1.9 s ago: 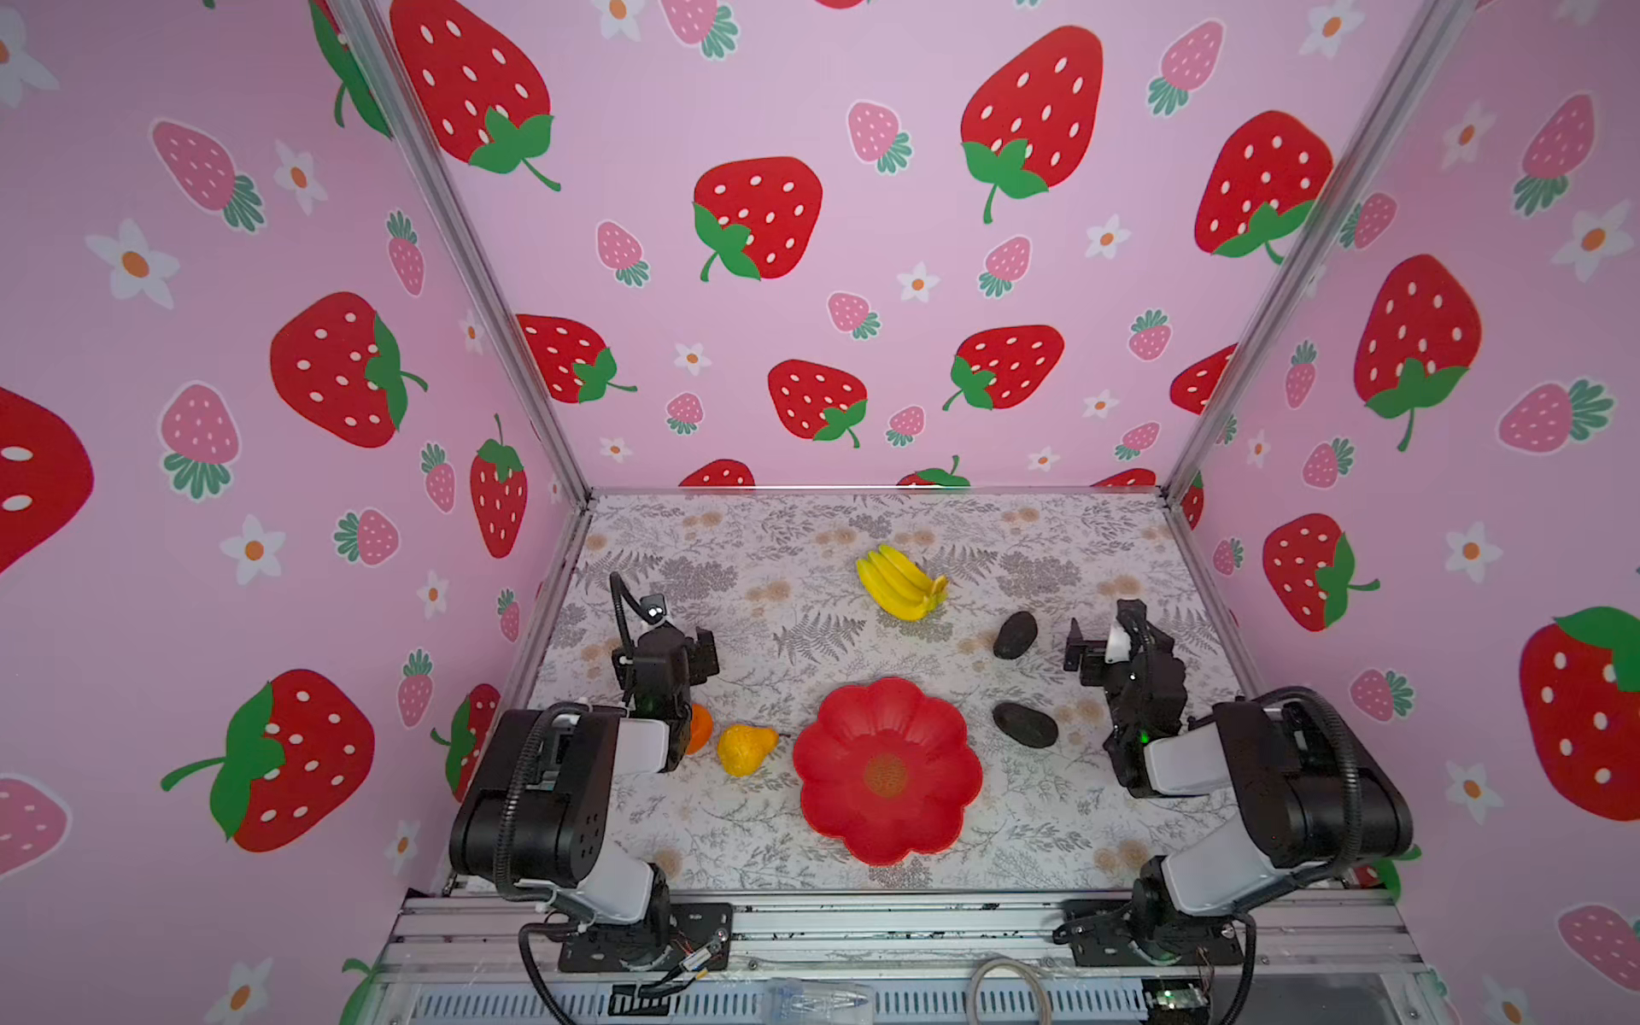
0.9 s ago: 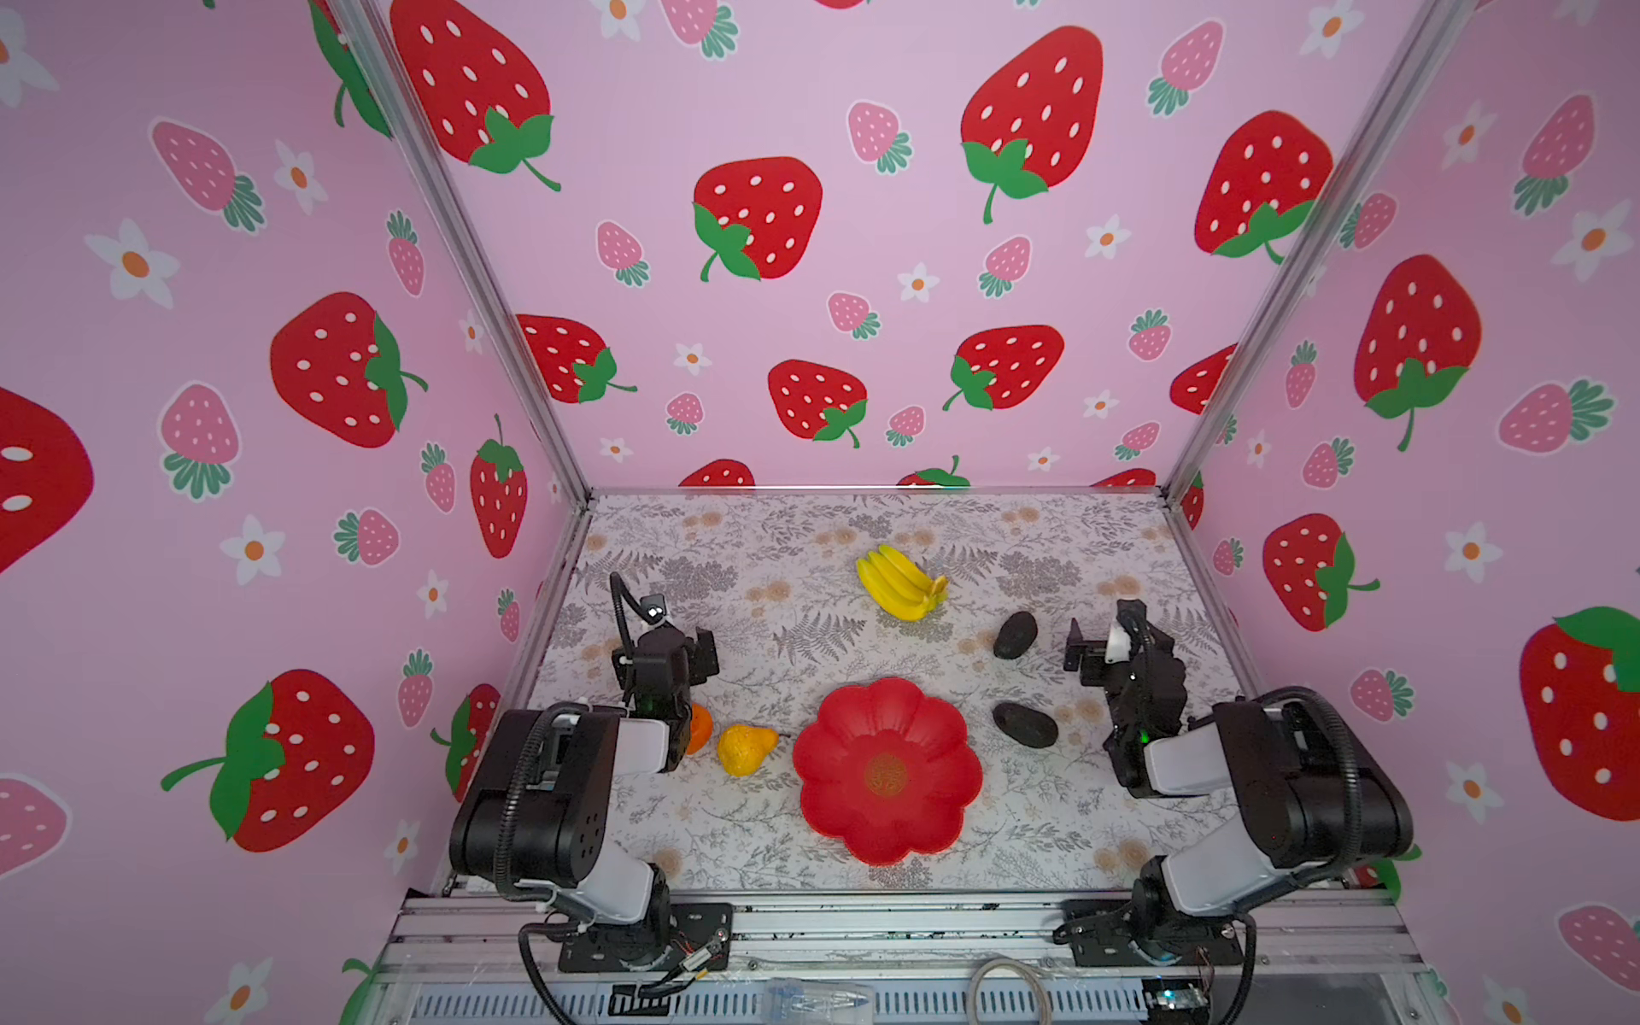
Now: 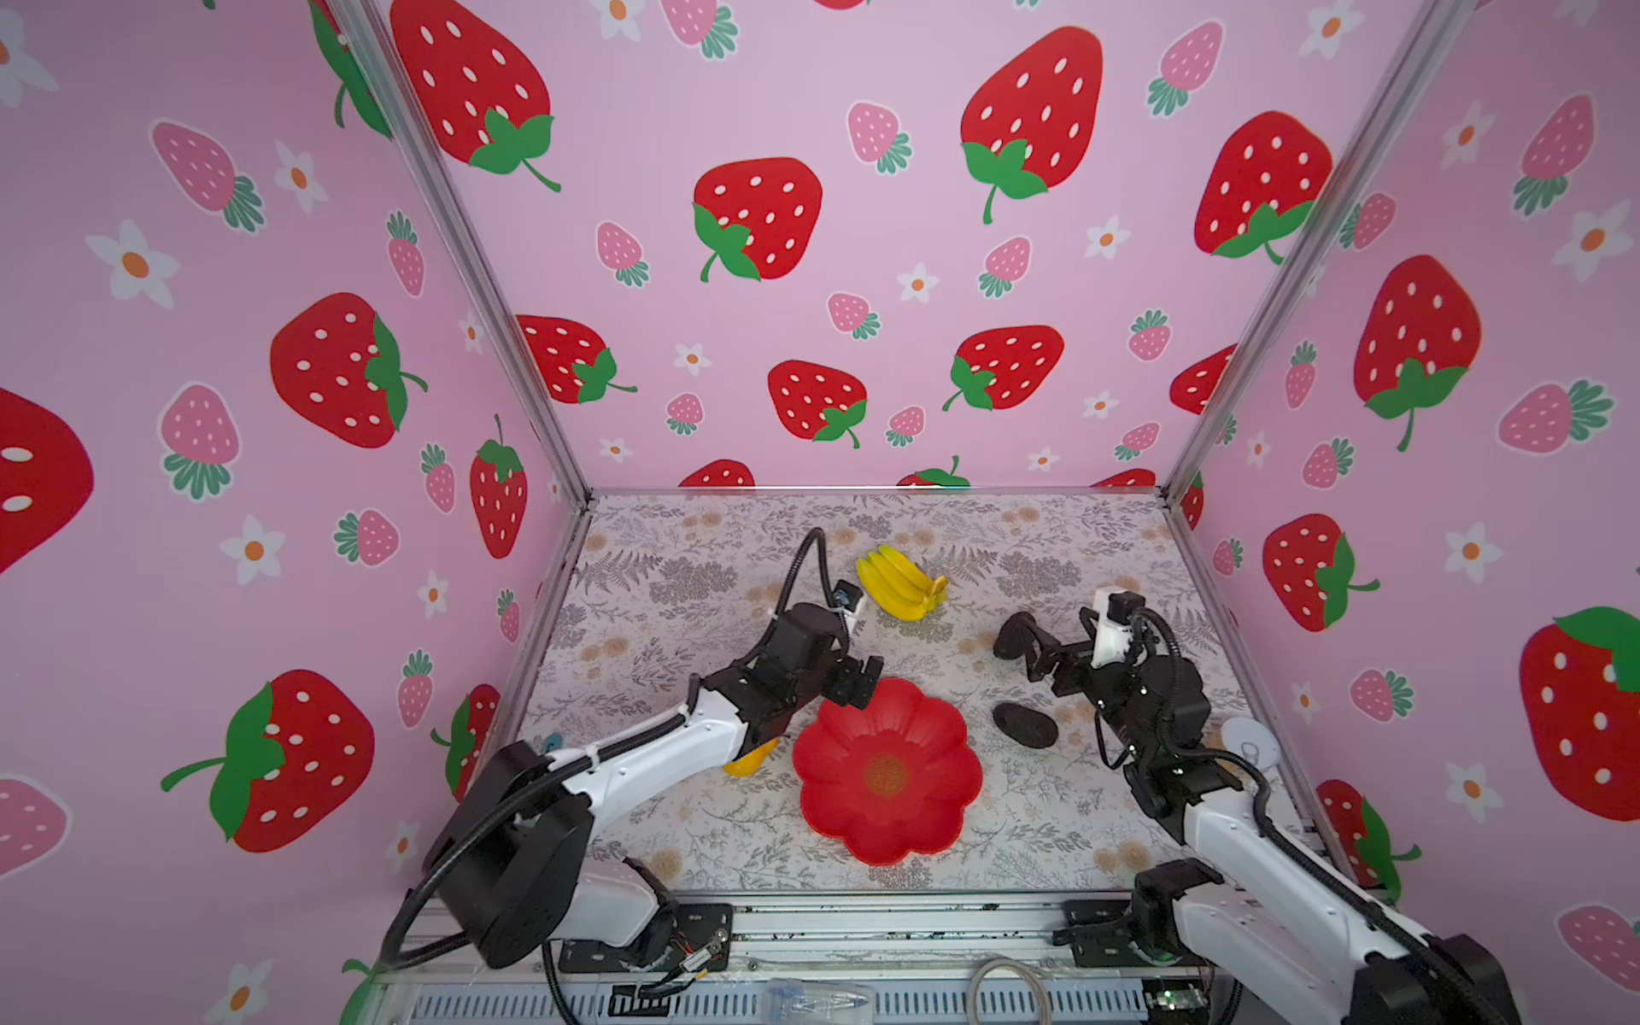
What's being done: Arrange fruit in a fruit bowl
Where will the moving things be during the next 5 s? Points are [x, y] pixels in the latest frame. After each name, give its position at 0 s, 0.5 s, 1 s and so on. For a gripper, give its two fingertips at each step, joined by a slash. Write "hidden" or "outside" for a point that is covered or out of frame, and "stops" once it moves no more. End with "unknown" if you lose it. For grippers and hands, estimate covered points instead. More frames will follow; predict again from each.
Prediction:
yellow banana bunch: [899, 584] [899, 584] [899, 584] [899, 584] [897, 584] [893, 601] [881, 685] [877, 734] [886, 750] stops
left gripper: [815, 633]/[881, 659] [884, 597]/[940, 630] [900, 577]/[948, 607] [904, 579]/[944, 607] [900, 585]/[933, 607] [889, 622]/[924, 642] [872, 731]/[910, 762] [872, 774]/[909, 807] [868, 780]/[914, 821] [768, 722]/[833, 741] [724, 682]/[793, 691]
right gripper: [1028, 630]/[1086, 610] [1025, 661]/[1079, 646] [1023, 661]/[1076, 648] [1025, 661]/[1078, 648] [1029, 663]/[1083, 648] [1024, 676]/[1076, 659] [1004, 704]/[1051, 682] [996, 715]/[1036, 692] [992, 717]/[1031, 694] [986, 701]/[1022, 671] [965, 699]/[997, 660]

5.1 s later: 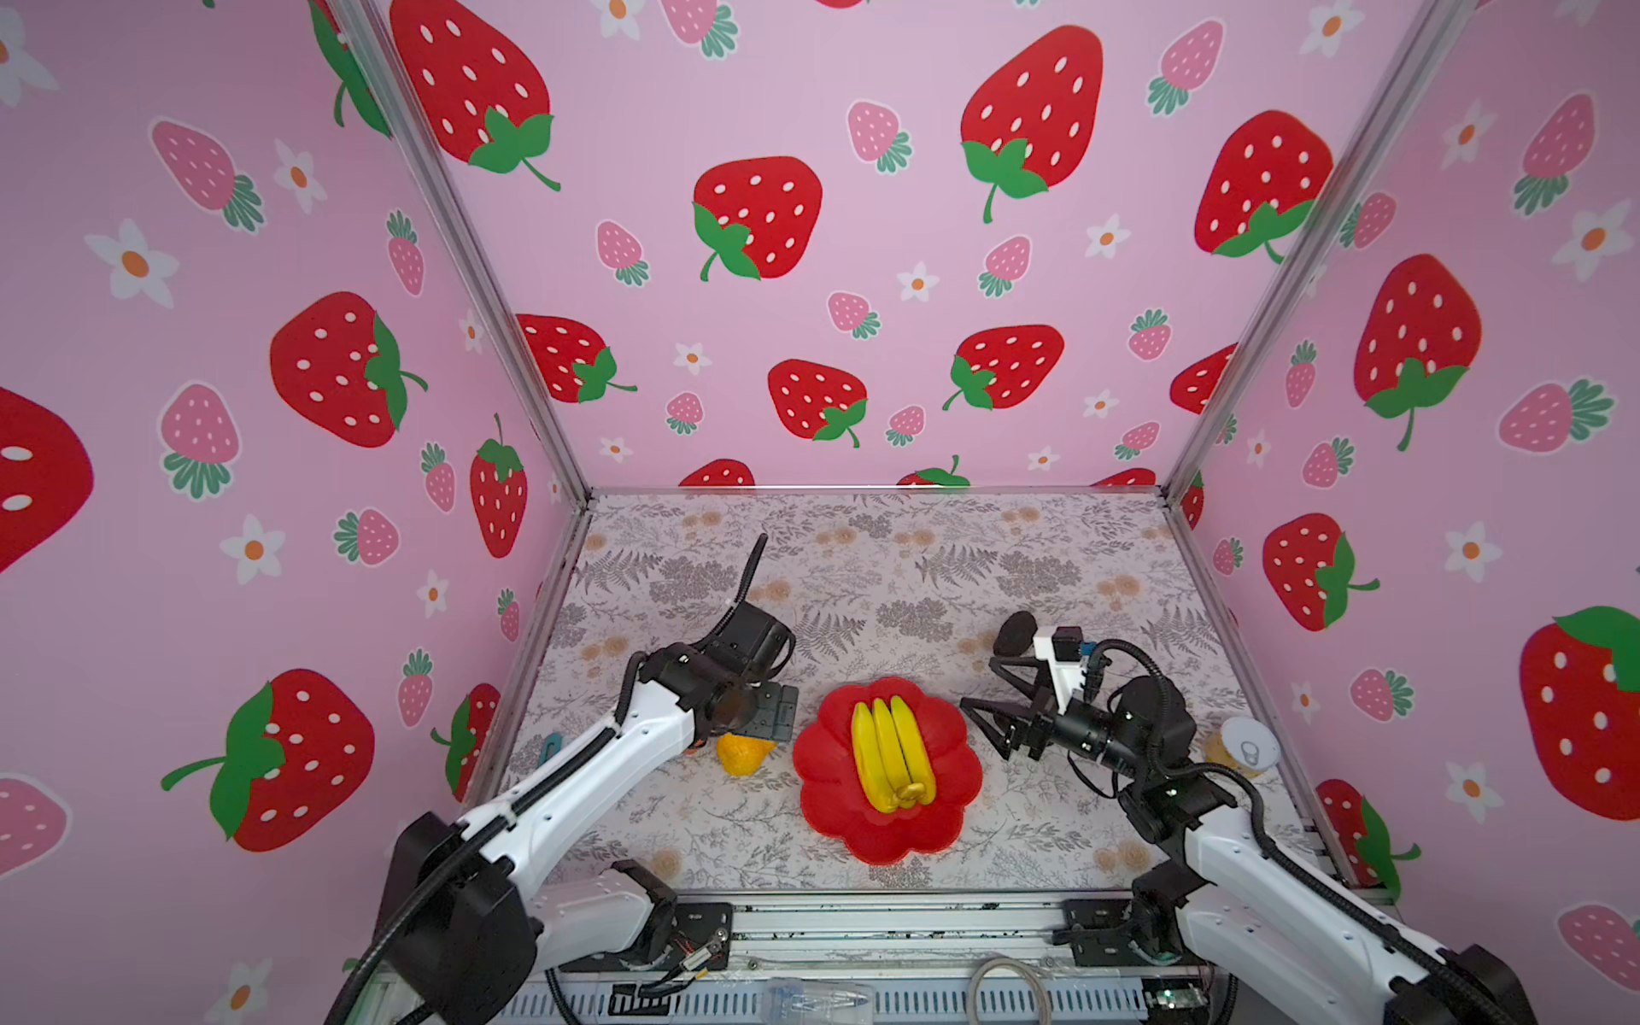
yellow pear: [746, 748] [746, 748] [748, 751] [748, 734] [844, 734] [848, 748] hidden [843, 753] stops
orange: [687, 725] [687, 725] [687, 725] hidden [687, 725] [687, 725] [687, 725] hidden hidden hidden [815, 776]
left gripper: [730, 682]/[797, 692] [741, 707]/[802, 717] [741, 728]/[792, 741] [736, 711]/[785, 719] [821, 717]/[862, 744] [829, 730]/[875, 756] [826, 723]/[878, 756] [708, 682]/[778, 695] [665, 700]/[726, 702] [692, 717]/[739, 722] [793, 754]/[834, 783]
right gripper: [961, 702]/[992, 661] [963, 712]/[994, 671] [963, 712]/[992, 671] [959, 715]/[987, 674] [968, 733]/[997, 692] [966, 736]/[994, 693] [964, 737]/[992, 696] [947, 736]/[973, 692] [943, 738]/[966, 692] [947, 736]/[972, 693] [965, 728]/[1000, 697]

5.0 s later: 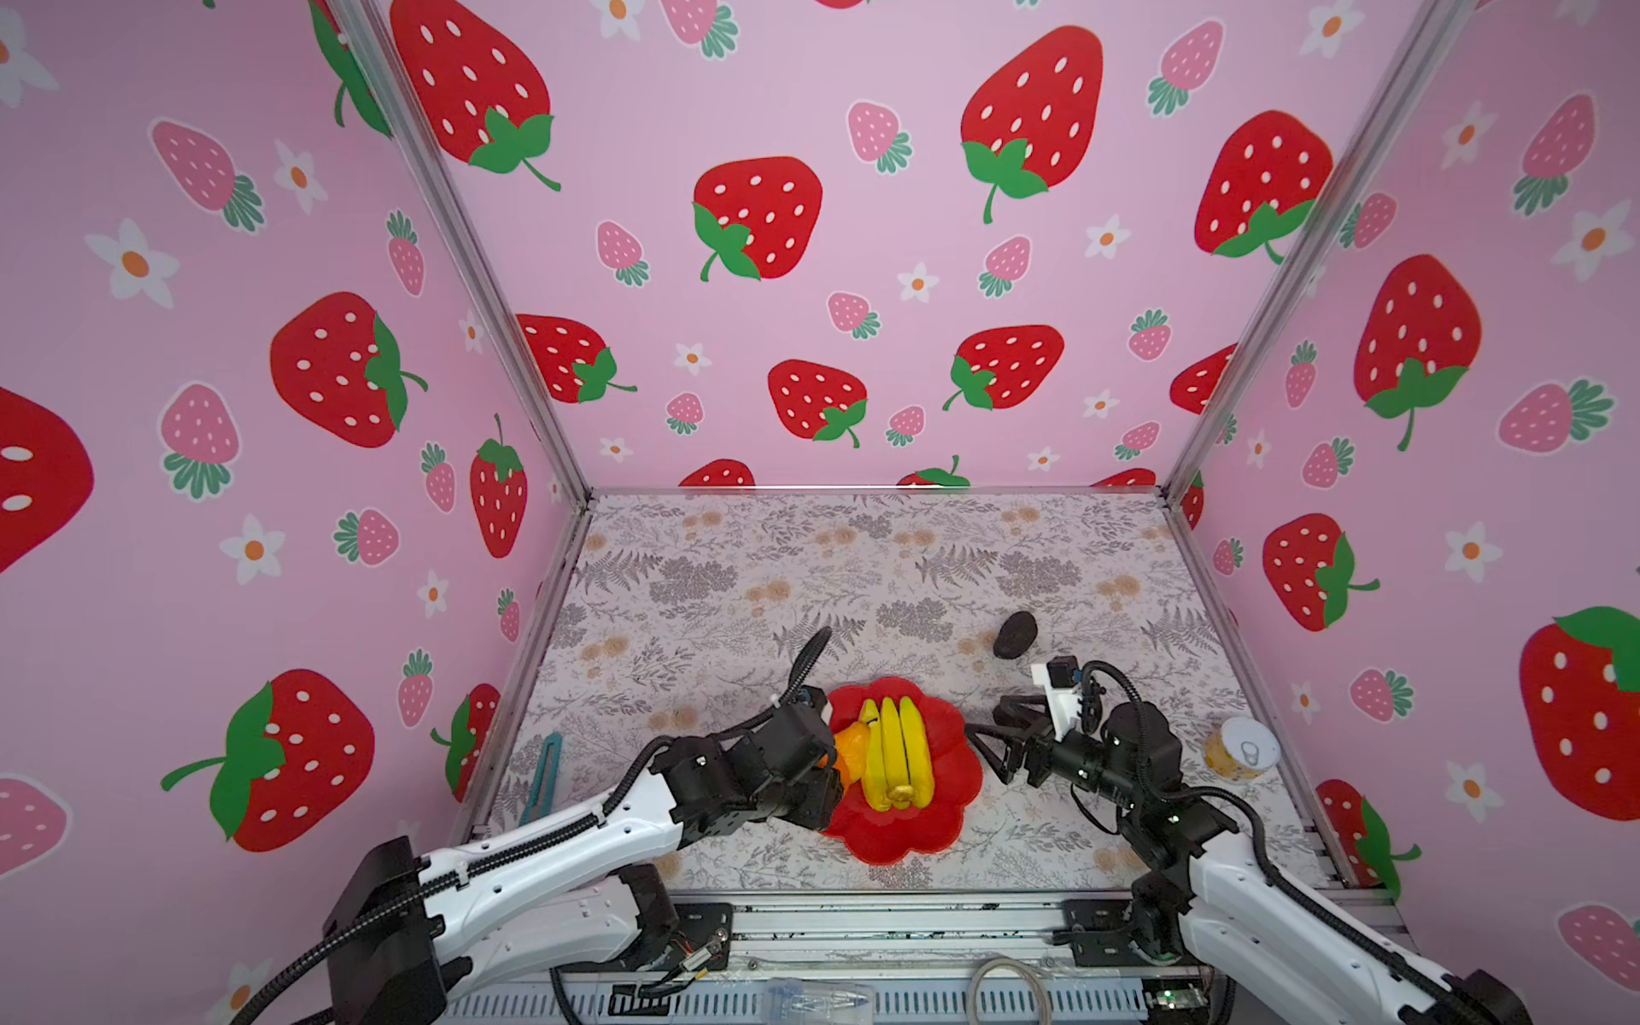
orange: [815, 776] hidden hidden [851, 797] stops
dark avocado: [1025, 723] [1025, 723] [1025, 723] [1025, 723] [1017, 721] [1005, 710] [993, 694] [969, 711] [952, 723] [946, 726] [940, 733]
left gripper: [799, 756]/[840, 787] [838, 776]/[874, 810] [835, 771]/[884, 810] [841, 764]/[898, 808] [845, 747]/[908, 793] [841, 735]/[907, 781] [834, 731]/[898, 775] stops
right gripper: [966, 728]/[1002, 697] [966, 733]/[1002, 702] [969, 728]/[1007, 700] [994, 726]/[1024, 700] [999, 730]/[1030, 708] [993, 727]/[1025, 706] [987, 716]/[1016, 696] [964, 731]/[991, 709] [947, 741]/[974, 716] [937, 735]/[960, 706] [928, 719]/[941, 686]

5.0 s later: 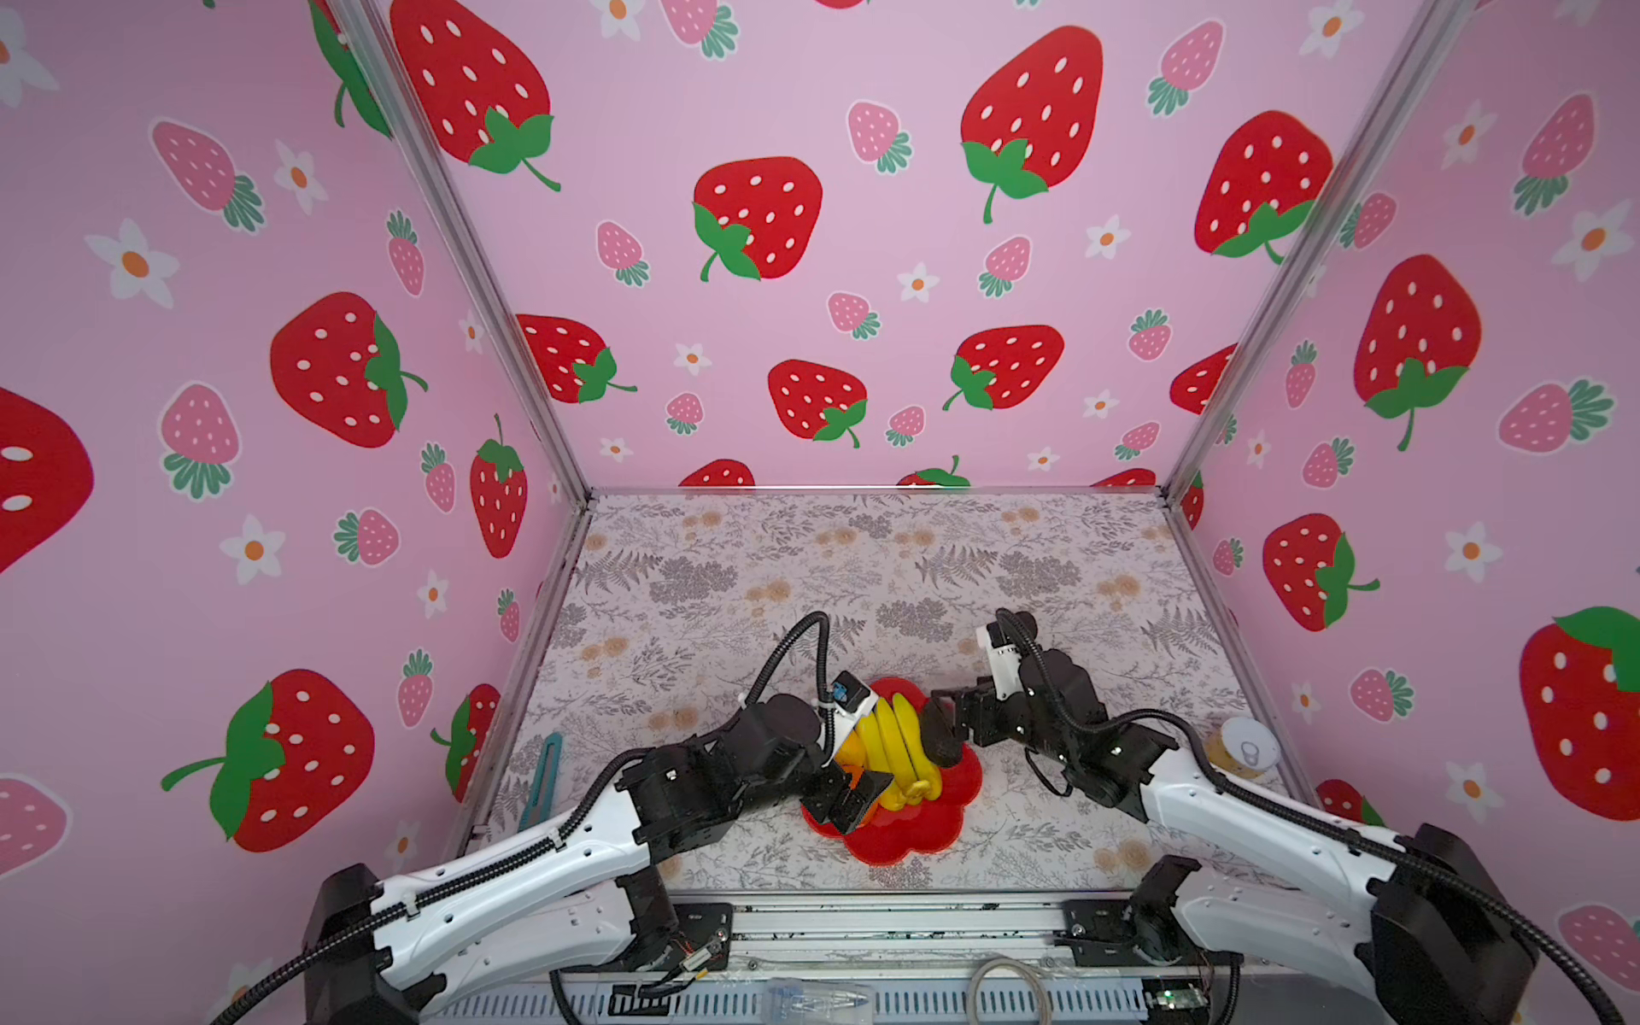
dark avocado: [1015, 633] [1012, 633] [1006, 636] [997, 645] [951, 660] [889, 682] [860, 708] [868, 719] stops
left gripper: [825, 733]/[889, 776] [830, 733]/[896, 776] [829, 731]/[895, 773] [818, 726]/[882, 764] [791, 725]/[858, 759] [787, 723]/[853, 753] [772, 715]/[841, 741] [770, 716]/[840, 743] [766, 710]/[836, 731] [637, 667]/[730, 658] [625, 644]/[703, 639]
right gripper: [925, 723]/[938, 689] [967, 673]/[978, 641] [990, 647]/[1002, 618] [984, 658]/[1002, 632] [939, 671]/[961, 645] [881, 689]/[905, 661] [855, 716]/[873, 685] [857, 715]/[876, 682] [861, 676]/[903, 648] [1041, 636]/[1106, 641] [1087, 628]/[1158, 636]

